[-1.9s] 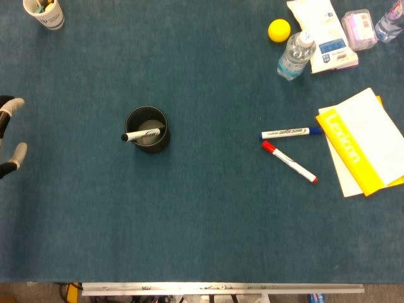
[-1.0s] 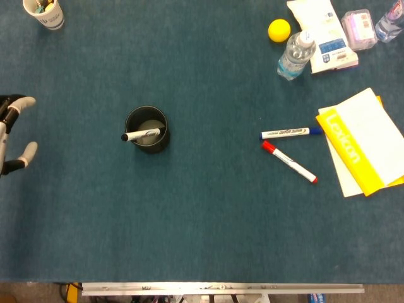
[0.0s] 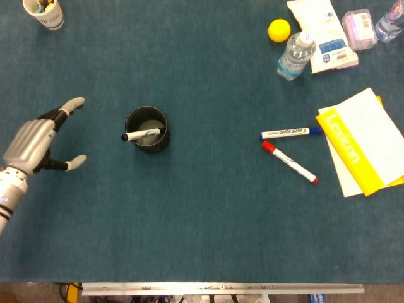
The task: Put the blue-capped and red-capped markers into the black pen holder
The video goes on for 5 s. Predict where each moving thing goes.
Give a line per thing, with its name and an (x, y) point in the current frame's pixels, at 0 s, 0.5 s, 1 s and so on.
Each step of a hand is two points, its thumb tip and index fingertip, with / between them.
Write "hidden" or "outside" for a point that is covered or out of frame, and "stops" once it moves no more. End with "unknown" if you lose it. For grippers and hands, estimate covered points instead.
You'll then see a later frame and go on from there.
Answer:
black pen holder: (148, 129) (148, 129) (148, 129) (149, 129) (151, 130) (151, 130) (151, 135) (147, 143) (143, 150) (143, 151) (138, 150)
black-capped marker: (143, 134) (143, 134) (143, 134) (144, 132) (146, 132) (145, 131) (145, 138) (142, 147) (139, 154) (138, 155) (133, 154)
left robot hand: (85, 157)/(83, 100) (117, 152)/(119, 97) (136, 153)/(138, 98) (150, 151)/(150, 97) (155, 150)/(155, 103) (157, 149)/(157, 106) (156, 158)/(160, 112) (152, 167)/(158, 120) (148, 174)/(155, 126) (148, 175)/(155, 128) (143, 173)/(149, 126)
right robot hand: outside outside outside outside outside outside (403, 131)/(400, 104) (358, 131)/(352, 111) (324, 134)/(317, 119) (301, 137)/(294, 123) (283, 138)/(276, 126)

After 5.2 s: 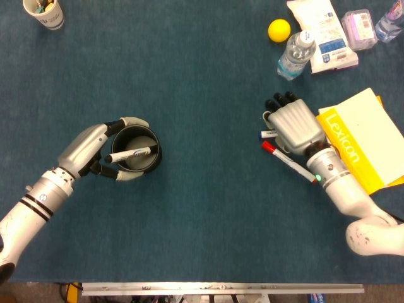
black pen holder: (136, 150) (136, 150) (140, 148) (154, 146) (176, 146) (194, 143) (193, 136) (173, 131) (151, 132) (148, 135) (144, 137)
black-capped marker: (131, 154) (130, 154) (134, 152) (150, 150) (171, 148) (189, 145) (187, 136) (166, 129) (144, 132) (143, 139) (139, 141)
blue-capped marker: (290, 133) (291, 132) (283, 127) (254, 119) (214, 122) (193, 128) (186, 137) (166, 137) (146, 140) (146, 147) (143, 148)
left robot hand: (142, 173)/(148, 125) (141, 174)/(147, 126) (145, 171)/(150, 123) (160, 169)/(166, 122) (180, 168)/(187, 122) (198, 166)/(208, 119) (196, 159)/(205, 112) (177, 155)/(184, 107) (156, 156)/(162, 108) (153, 159)/(159, 112) (150, 160)/(156, 113)
right robot hand: (277, 139)/(270, 127) (278, 139)/(272, 128) (270, 134)/(266, 124) (242, 125)/(240, 113) (209, 128)/(206, 115) (189, 134)/(186, 120) (190, 144)/(184, 119) (229, 145)/(213, 107) (295, 154)/(273, 125) (313, 161)/(288, 140) (310, 167)/(283, 154)

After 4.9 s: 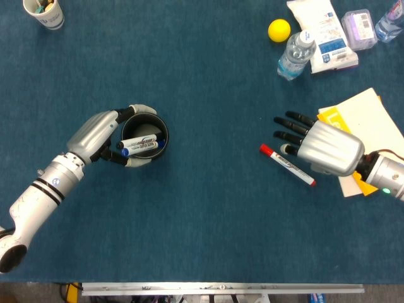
black pen holder: (145, 137) (144, 138) (144, 139) (143, 139) (142, 140) (141, 140) (140, 139) (141, 137) (150, 137) (168, 138) (182, 138)
black-capped marker: (140, 141) (139, 142) (139, 143) (138, 143) (137, 143) (136, 144) (136, 143) (137, 140) (146, 141) (163, 142) (177, 141)
blue-capped marker: (143, 148) (143, 149) (143, 150) (141, 150) (141, 150) (140, 150) (139, 150) (140, 147) (148, 148) (165, 149) (179, 148)
red-capped marker: (288, 165) (288, 165) (287, 165) (285, 167) (284, 168) (283, 169) (288, 168) (285, 160) (266, 146) (228, 137) (197, 136)
left robot hand: (150, 160)/(156, 113) (150, 161)/(155, 114) (150, 162)/(156, 115) (148, 162)/(154, 115) (148, 163)/(154, 116) (147, 163)/(153, 116) (146, 162)/(151, 115) (148, 159)/(152, 113) (156, 160)/(160, 114) (172, 161)/(179, 115) (187, 161)/(193, 113)
right robot hand: (312, 167)/(284, 152) (304, 168)/(281, 163) (300, 168)/(278, 166) (294, 169)/(274, 170) (292, 170)/(274, 173) (289, 170)/(274, 175) (292, 172)/(278, 173) (287, 168)/(280, 163) (268, 159)/(266, 149) (228, 151)/(233, 139) (196, 148)/(204, 136)

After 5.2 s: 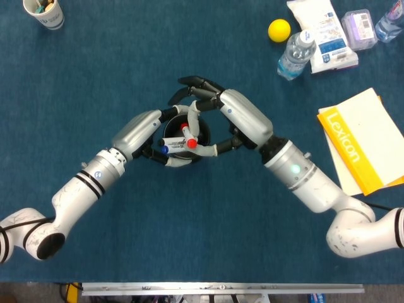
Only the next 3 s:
black pen holder: (186, 138) (188, 135) (181, 138) (180, 139) (176, 140) stops
black-capped marker: (181, 141) (181, 133) (174, 138) (173, 141) (170, 140) stops
blue-capped marker: (182, 147) (183, 145) (179, 149) (179, 151) (176, 150) stops
red-capped marker: (189, 136) (185, 132) (180, 141) (180, 143) (177, 142) stops
left robot hand: (191, 161)/(196, 112) (191, 158)/(199, 111) (185, 161)/(191, 116) (183, 162)/(189, 111) (172, 161)/(179, 104) (131, 145)/(134, 82) (70, 135)/(58, 70)
right robot hand: (187, 147)/(195, 135) (191, 141)/(180, 113) (244, 114)/(233, 83) (272, 111)/(263, 81) (289, 107)/(279, 77) (347, 107)/(340, 76) outside

